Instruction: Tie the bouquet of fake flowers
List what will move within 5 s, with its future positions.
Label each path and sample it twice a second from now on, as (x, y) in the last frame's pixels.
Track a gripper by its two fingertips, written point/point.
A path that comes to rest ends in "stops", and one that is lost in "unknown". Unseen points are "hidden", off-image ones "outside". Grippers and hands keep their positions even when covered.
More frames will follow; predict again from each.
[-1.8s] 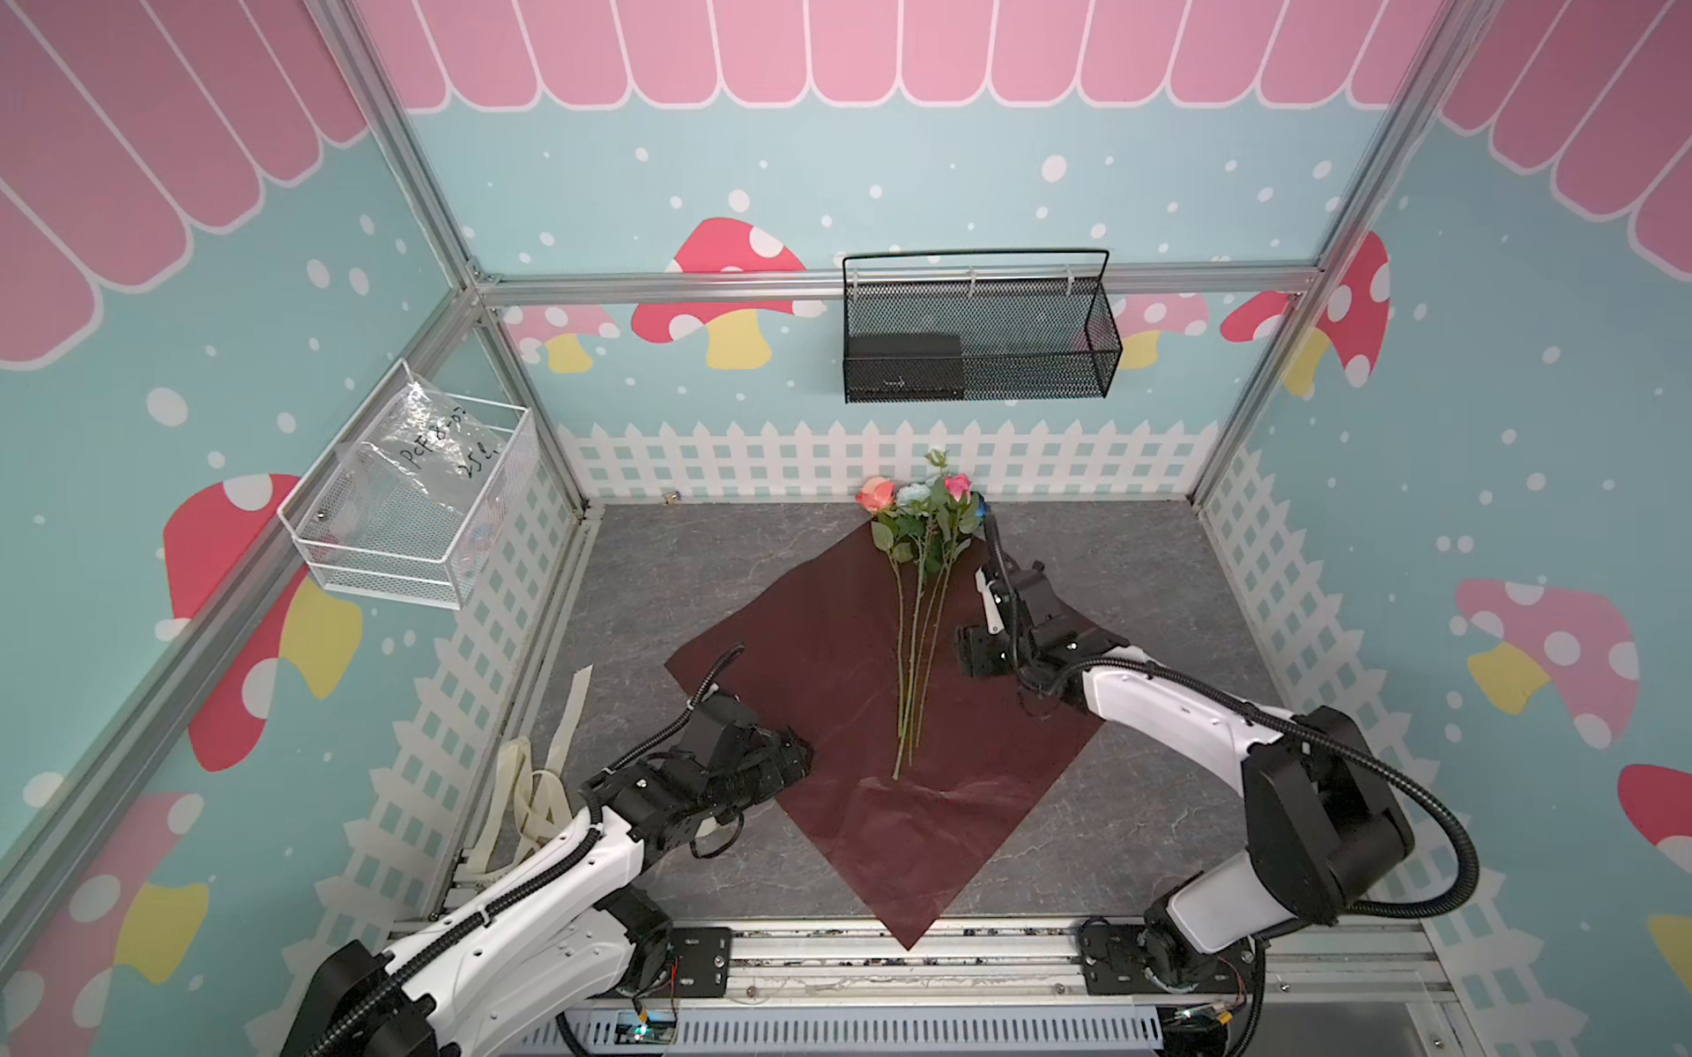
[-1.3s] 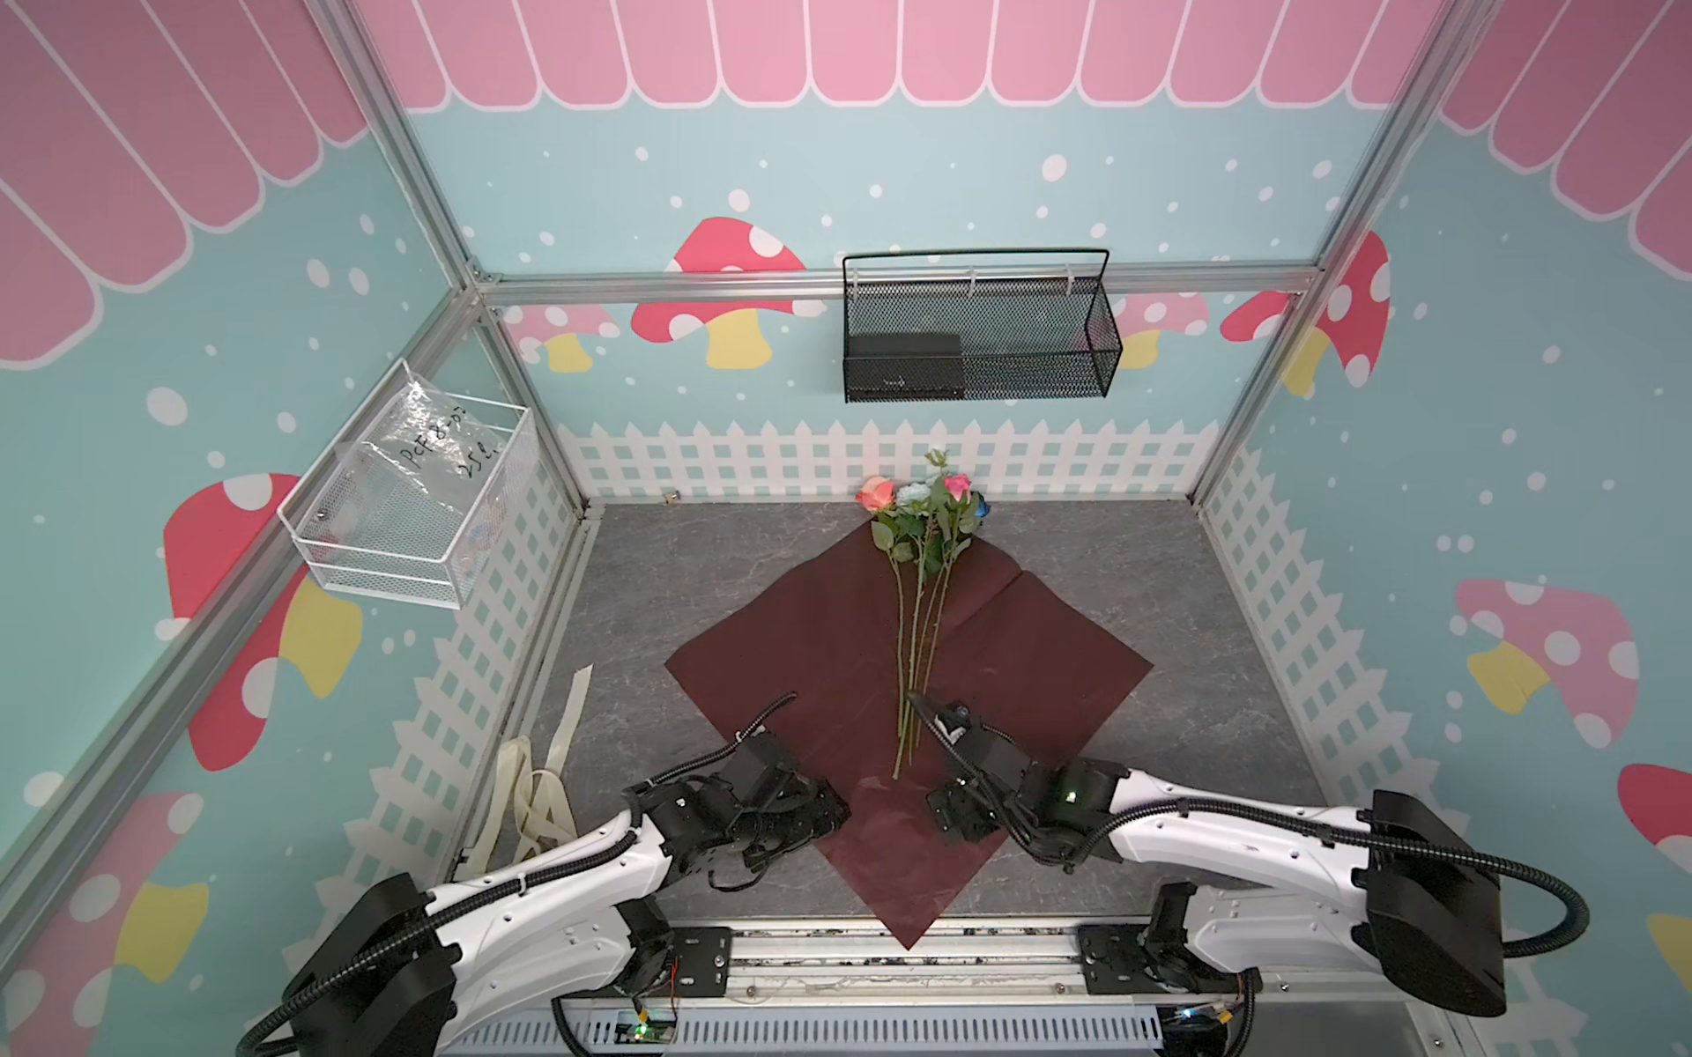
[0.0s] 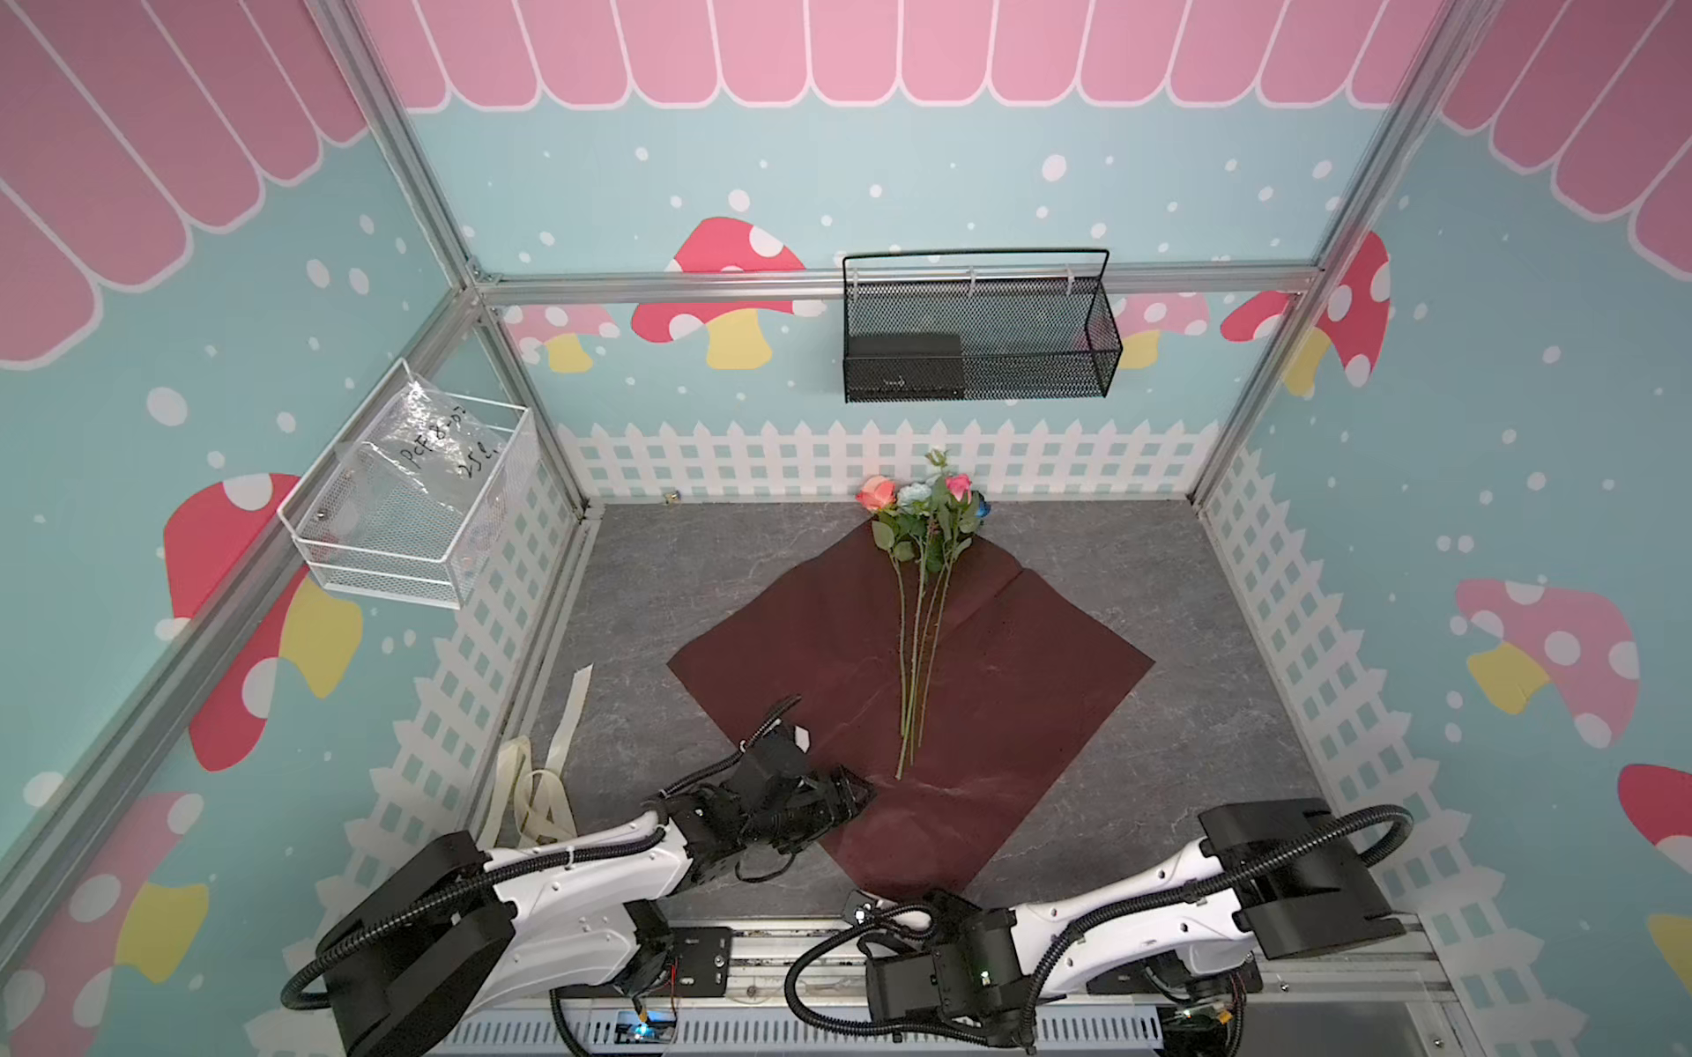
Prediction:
dark red wrapping paper: (909, 703) (909, 700) (907, 698) (904, 687) (904, 676) stops
left gripper: (867, 787)/(862, 803) (862, 787)/(856, 803) (854, 790)/(849, 806) (836, 769)/(830, 785) (820, 750)/(817, 769) (835, 738)/(831, 759) (843, 730)/(837, 750) (844, 731)/(836, 750) (846, 730)/(838, 750) (853, 720)/(843, 743) (859, 736)/(848, 757)
right gripper: (875, 941)/(891, 946) (867, 930)/(883, 935) (859, 906)/(872, 914) (849, 827)/(856, 840) (856, 755)/(865, 767) (869, 708)/(880, 720) (878, 696)/(888, 709) (888, 721)/(900, 737) (915, 765)/(930, 790) (925, 762)/(938, 788) (925, 756)/(939, 783)

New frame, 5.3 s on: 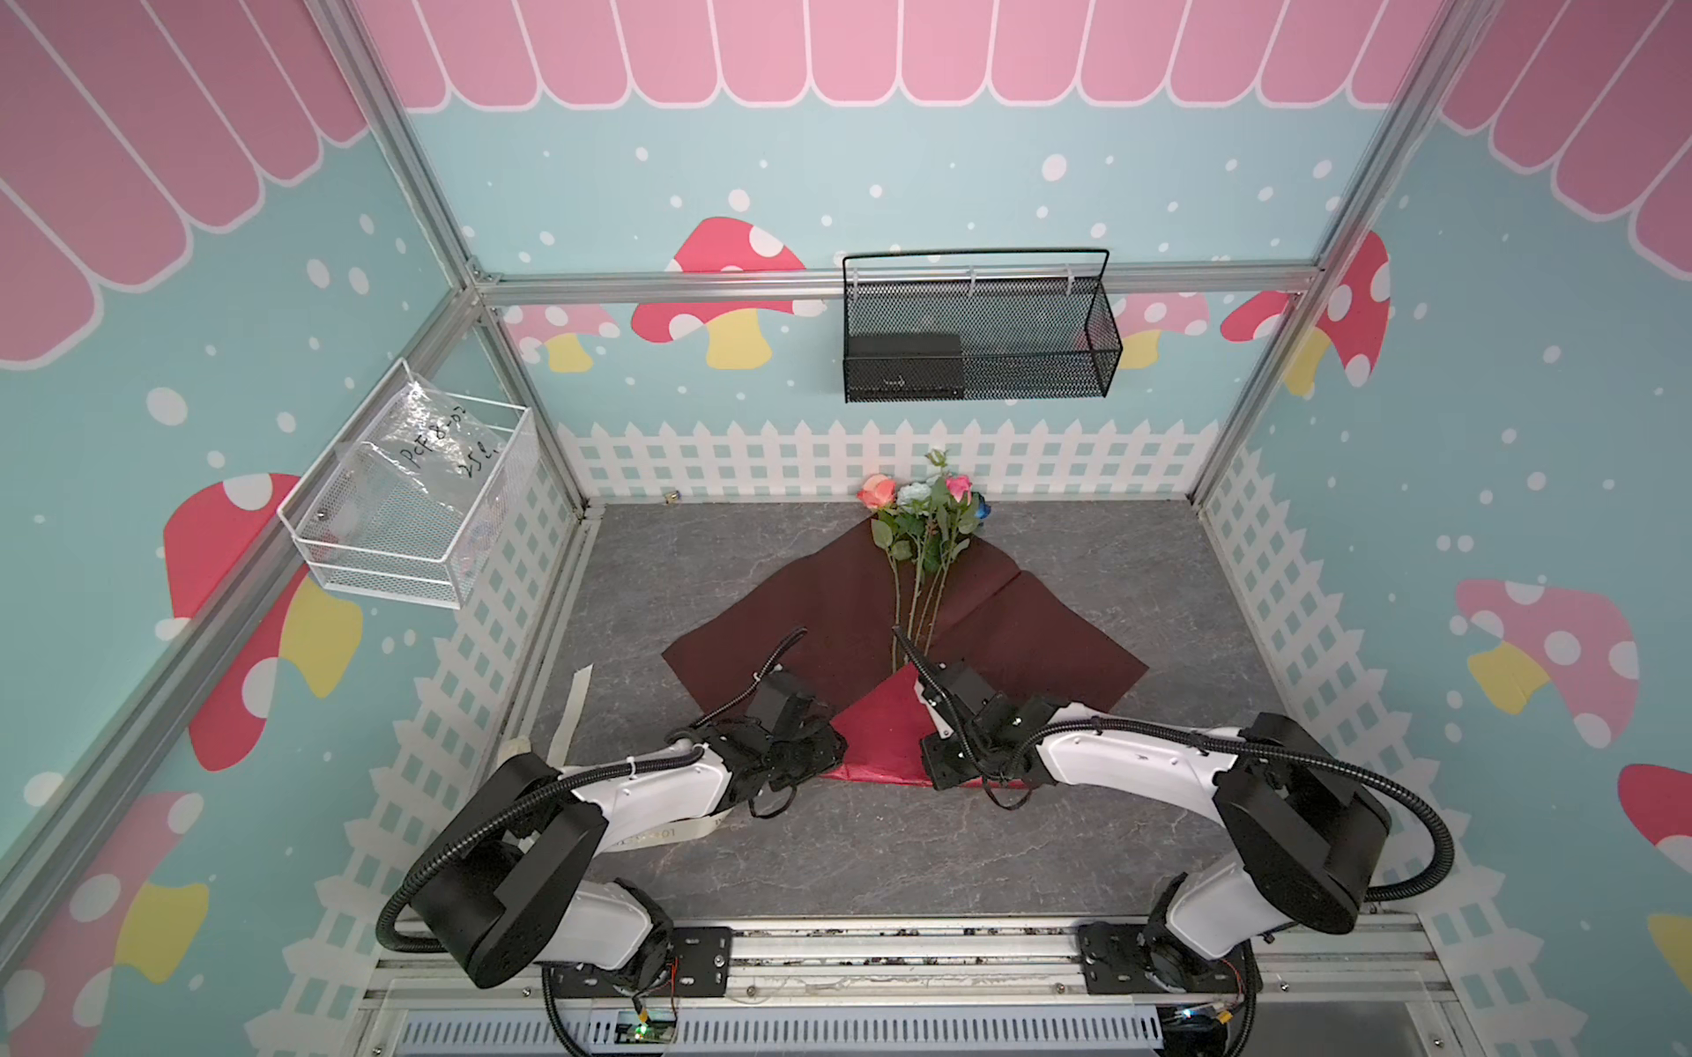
left gripper: (843, 745)/(836, 764) (841, 748)/(833, 766) (836, 746)/(828, 764) (825, 739)/(815, 759) (769, 703)/(761, 727) (773, 715)/(765, 736) (794, 740)/(786, 757) (807, 720)/(801, 736) (803, 713)/(797, 729) (783, 698)/(782, 717) (767, 687)/(769, 708)
right gripper: (923, 756)/(936, 782) (931, 772)/(944, 798) (946, 765)/(959, 791) (974, 768)/(986, 794) (970, 748)/(981, 774) (924, 733)/(937, 758) (870, 721)/(885, 745) (859, 721)/(875, 745) stops

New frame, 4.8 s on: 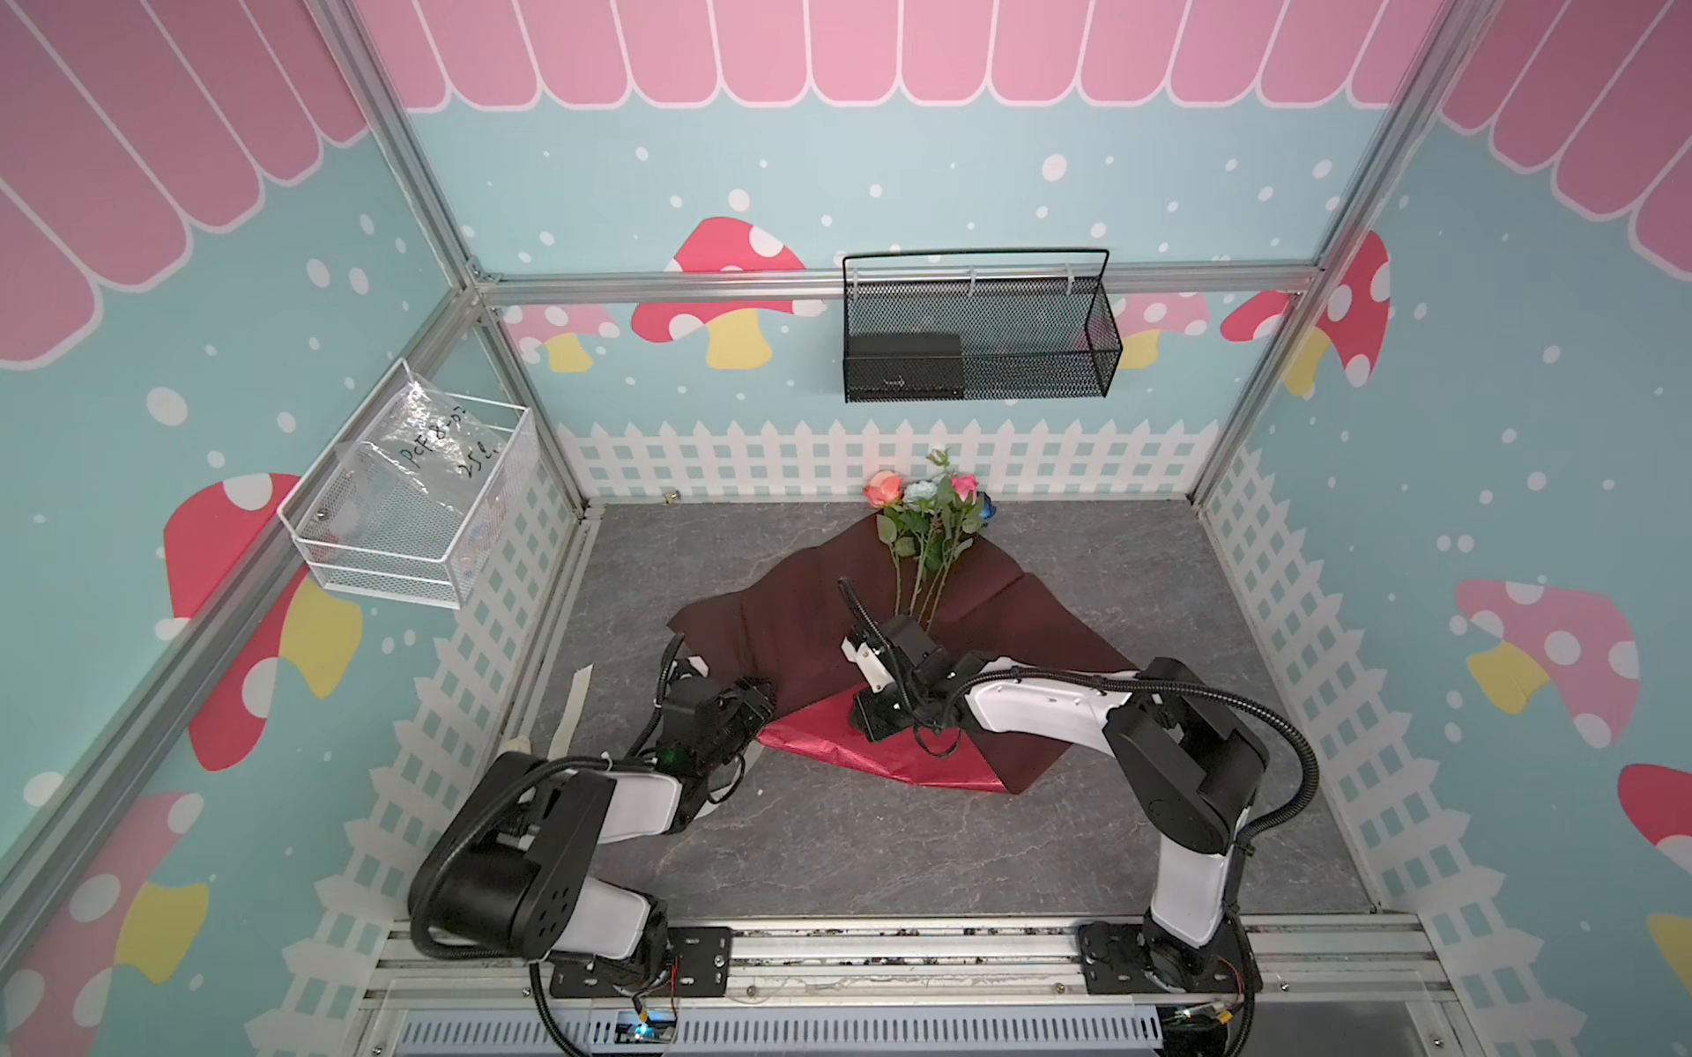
dark red wrapping paper: (907, 658) (906, 658) (903, 659) (901, 661) (896, 659) (891, 657) (897, 662) (903, 668) (927, 672) (947, 675) (952, 676)
left gripper: (769, 687)/(772, 708) (766, 686)/(768, 707) (761, 679)/(761, 700) (750, 676)/(750, 696) (751, 669)/(752, 688) (764, 656)/(766, 677) (776, 666)/(779, 685) (788, 675)/(791, 693) (839, 664)/(837, 684) (900, 662)/(895, 683) (944, 670)/(939, 691)
right gripper: (856, 713)/(870, 737) (845, 727)/(859, 750) (838, 733)/(854, 757) (838, 735)/(854, 758) (837, 727)/(853, 751) (833, 702)/(849, 725) (828, 666)/(843, 689) (823, 631)/(837, 652) (883, 666)/(894, 689) (948, 689)/(957, 715) (977, 676)/(982, 704)

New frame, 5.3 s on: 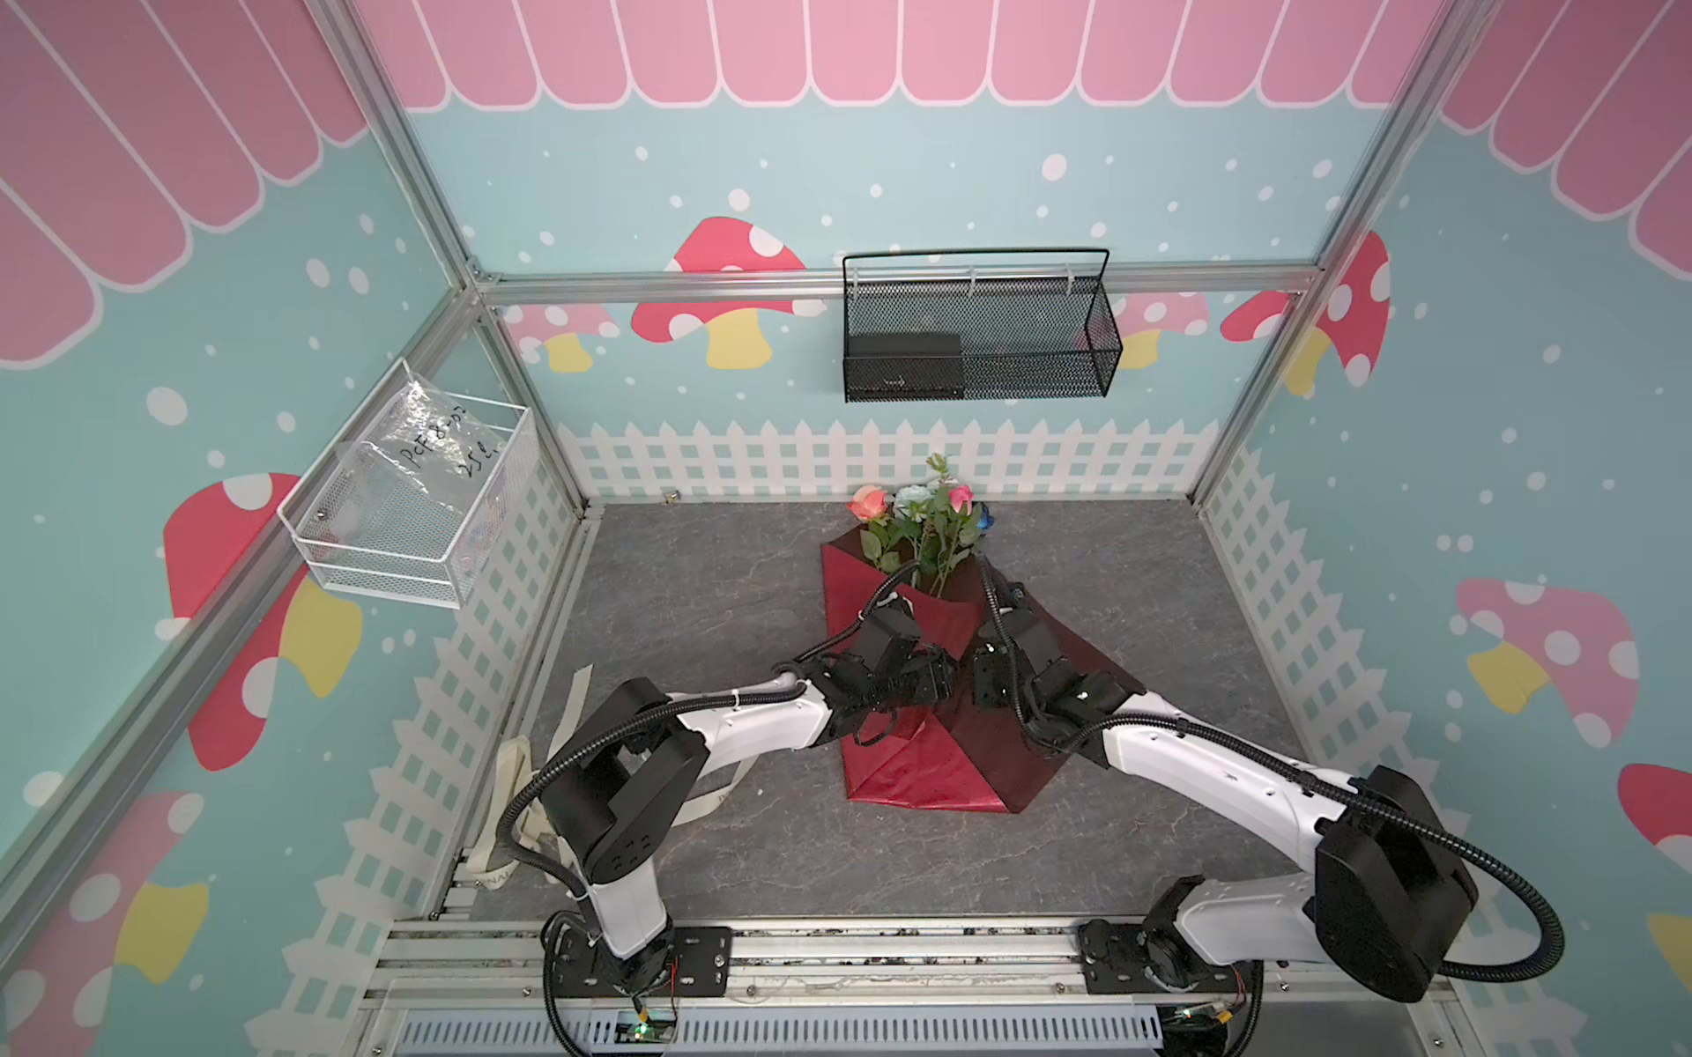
left gripper: (952, 669)/(947, 690) (947, 642)/(950, 668) (903, 619)/(909, 653) (818, 635)/(828, 664) (827, 639)/(835, 669) (851, 634)/(849, 658) (845, 645)/(840, 669) (852, 669)/(847, 692) (863, 716)/(856, 738) (878, 748)/(870, 769) (897, 764)/(888, 785)
right gripper: (976, 676)/(981, 703) (959, 672)/(968, 700) (927, 684)/(939, 713) (879, 741)/(894, 770) (886, 746)/(900, 772) (888, 735)/(904, 761) (897, 737)/(911, 763) (895, 737)/(908, 764) (908, 723)/(919, 750) (924, 708)/(935, 735) (950, 706)/(960, 733)

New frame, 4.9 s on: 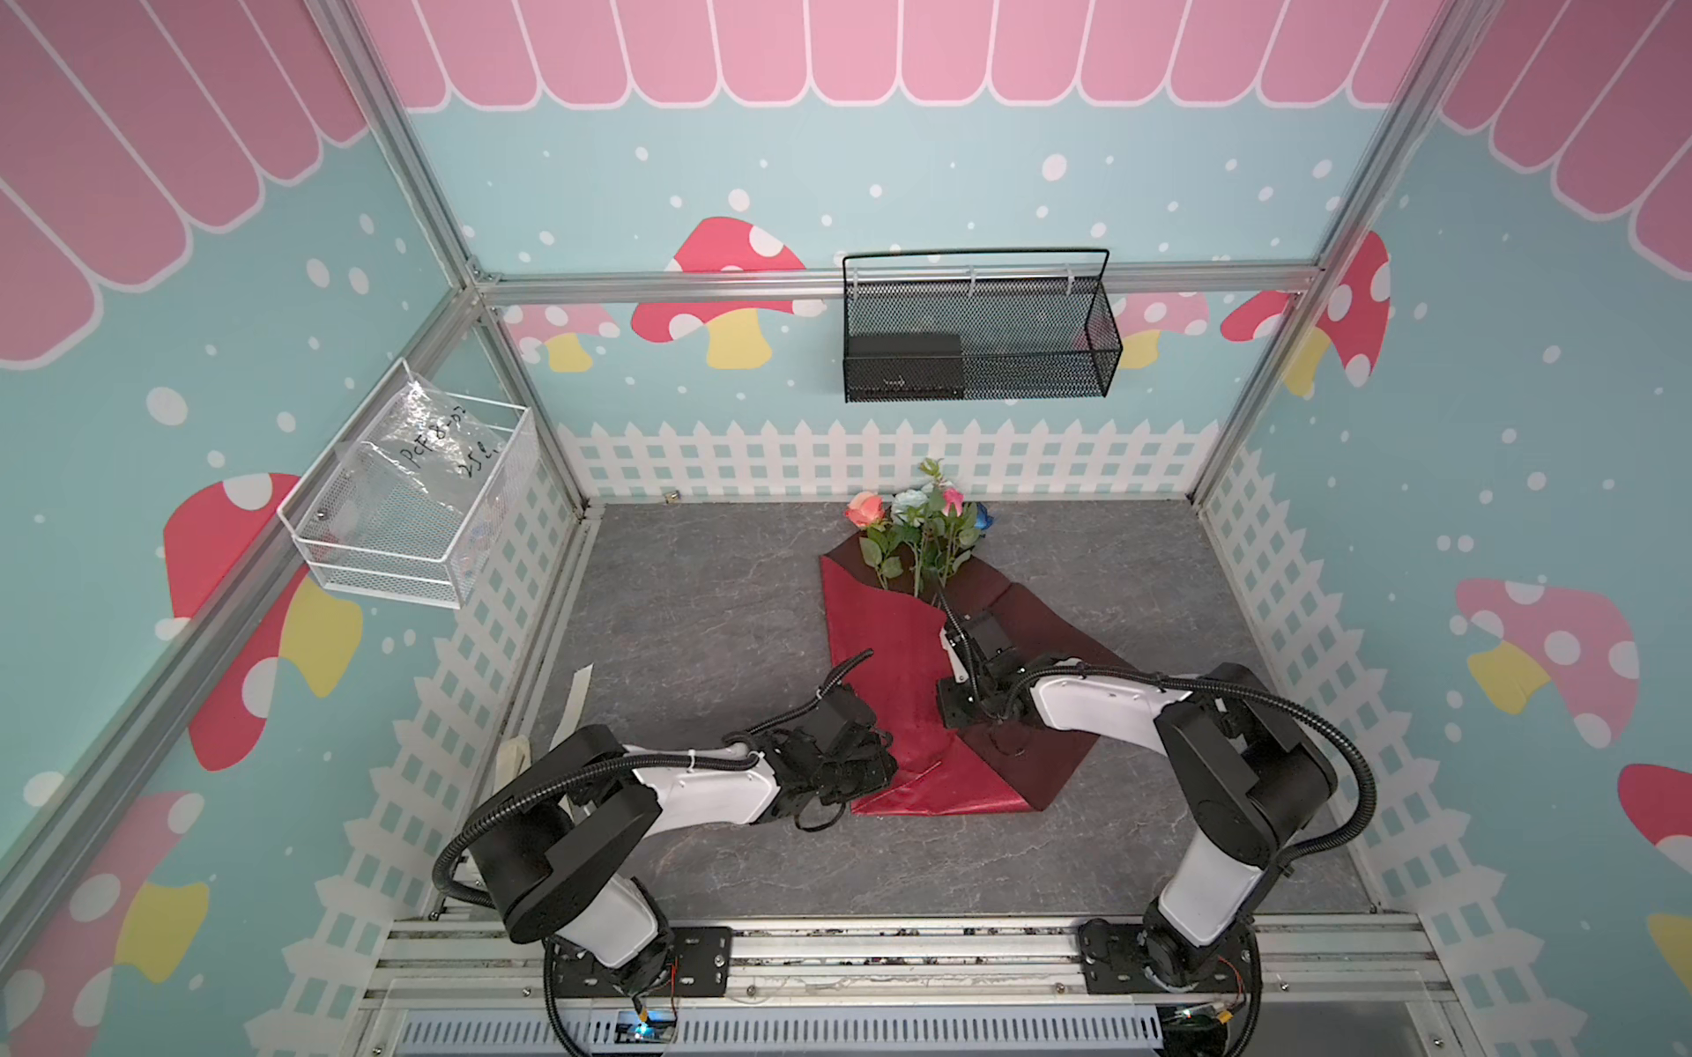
dark red wrapping paper: (952, 679) (960, 684) (962, 684) (962, 683) (962, 682) (962, 682) (957, 679) (952, 669) (931, 667) (908, 664) (896, 663)
left gripper: (894, 764)/(886, 785) (909, 766)/(899, 787) (930, 764)/(920, 786) (939, 765)/(928, 786) (939, 766)/(928, 787) (936, 766)/(925, 787) (936, 766)/(925, 787) (933, 766)/(923, 787) (886, 736)/(877, 759) (867, 738)/(859, 759) (869, 745)/(861, 763)
right gripper: (939, 700)/(949, 727) (994, 729)/(1002, 758) (983, 795)/(1000, 817) (977, 795)/(996, 817) (1003, 753)/(1018, 777) (1050, 729)/(1055, 753) (1060, 713)/(1063, 737) (1034, 671)/(1039, 695) (990, 654)/(996, 678) (933, 646)/(942, 670) (880, 653)/(892, 675)

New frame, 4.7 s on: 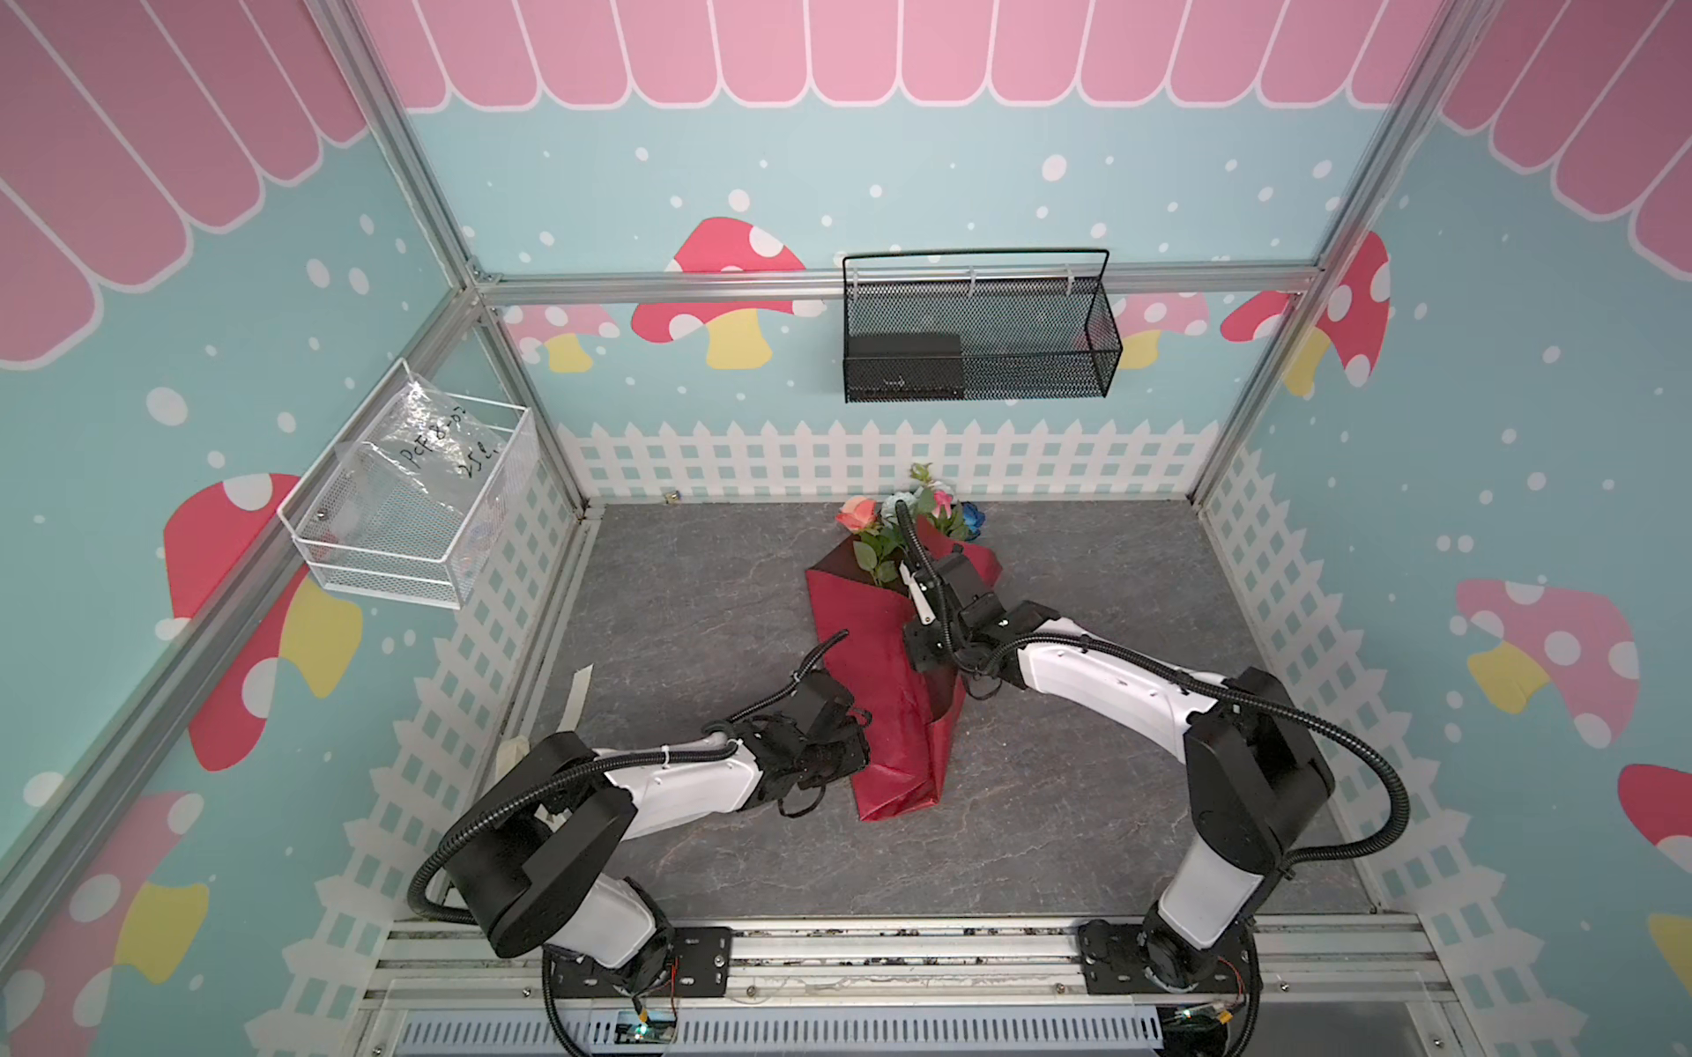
left gripper: (867, 748)/(859, 766) (870, 743)/(862, 761) (814, 698)/(814, 724) (806, 560)/(812, 587) (828, 540)/(829, 565) (839, 560)/(837, 579) (842, 567)/(838, 584) (844, 570)/(839, 586) (845, 575)/(840, 591) (848, 586)/(843, 602) (861, 620)/(855, 638)
right gripper: (907, 645)/(917, 669) (862, 658)/(875, 679) (854, 663)/(867, 684) (859, 671)/(872, 692) (859, 671)/(872, 692) (857, 667)/(870, 690) (870, 661)/(886, 690) (888, 682)/(906, 713) (906, 744)/(924, 772) (919, 791)/(938, 817) (916, 780)/(936, 807)

